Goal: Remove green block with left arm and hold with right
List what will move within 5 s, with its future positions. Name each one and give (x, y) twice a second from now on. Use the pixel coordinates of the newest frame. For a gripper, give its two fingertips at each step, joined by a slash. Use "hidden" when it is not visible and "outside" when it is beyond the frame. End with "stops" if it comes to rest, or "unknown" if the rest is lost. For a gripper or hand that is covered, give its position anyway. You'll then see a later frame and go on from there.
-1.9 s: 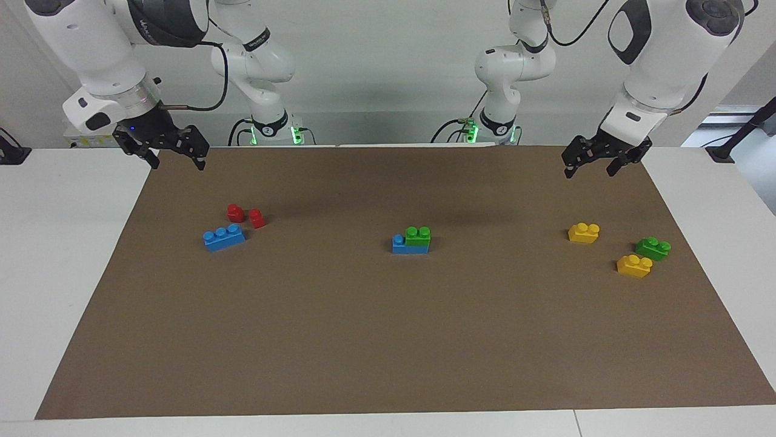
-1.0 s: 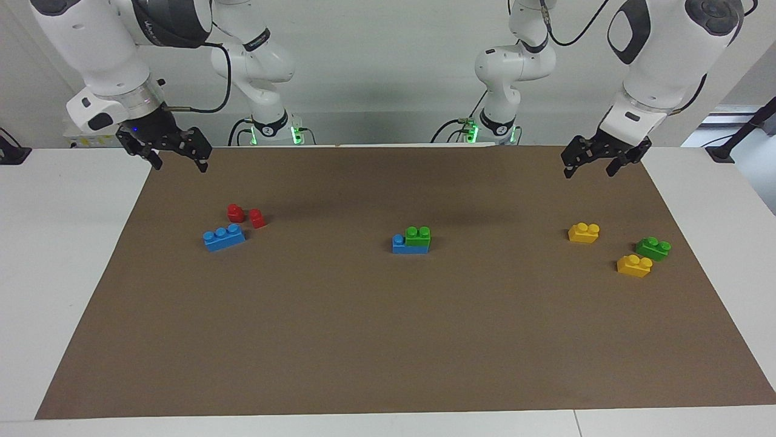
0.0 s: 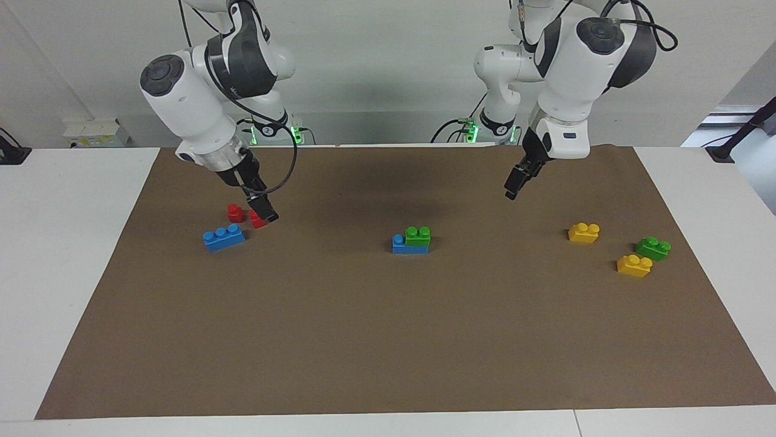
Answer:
green block: (418, 235) (418, 235) (418, 235) (418, 235) (418, 235) (417, 235) (417, 233) (416, 233) (416, 231) (432, 221) (494, 220)
long blue block: (410, 245) (410, 245) (410, 245) (410, 245) (410, 245) (410, 244) (410, 243) (410, 243) (410, 244) (403, 244) (365, 245)
robot's left gripper: (498, 203)/(511, 178) (454, 219)/(452, 191) (436, 237)/(428, 209) (431, 247)/(422, 220) (431, 248)/(422, 222) (431, 249)/(422, 222) (430, 250)/(421, 224) (427, 247)/(422, 230) (422, 242)/(420, 233) (441, 224)/(438, 214) (504, 230)/(502, 219)
robot's right gripper: (281, 198)/(287, 226) (326, 211)/(327, 241) (354, 218)/(356, 247) (376, 227)/(377, 255) (389, 230)/(390, 257) (396, 232)/(397, 257) (399, 241)/(399, 251) (398, 242)/(399, 251) (397, 243)/(397, 253) (397, 243)/(397, 253) (349, 244)/(348, 255)

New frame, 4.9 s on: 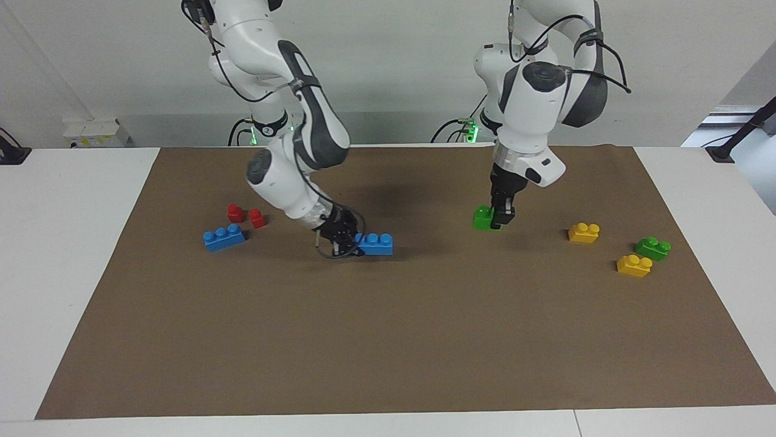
green block: (487, 218) (540, 231) (577, 246) (587, 264) (588, 275) stops
long blue block: (375, 245) (306, 247) (262, 250) (257, 255) stops
robot's left gripper: (495, 228)/(493, 217) (558, 236)/(557, 226) (587, 259)/(587, 249) (595, 276)/(594, 266) (596, 286)/(596, 276) (596, 290)/(597, 274) (606, 293)/(608, 266) (599, 255)/(613, 232) (590, 196)/(623, 185) (582, 167)/(620, 161) (580, 166)/(618, 160)
robot's right gripper: (363, 243)/(362, 254) (262, 250)/(260, 261) (256, 249)/(255, 260) (246, 257)/(245, 267) (246, 259)/(245, 270) (245, 249)/(243, 275) (217, 219)/(223, 246) (182, 165)/(209, 179) (175, 163)/(216, 166) (169, 166)/(212, 167) (169, 166)/(212, 166)

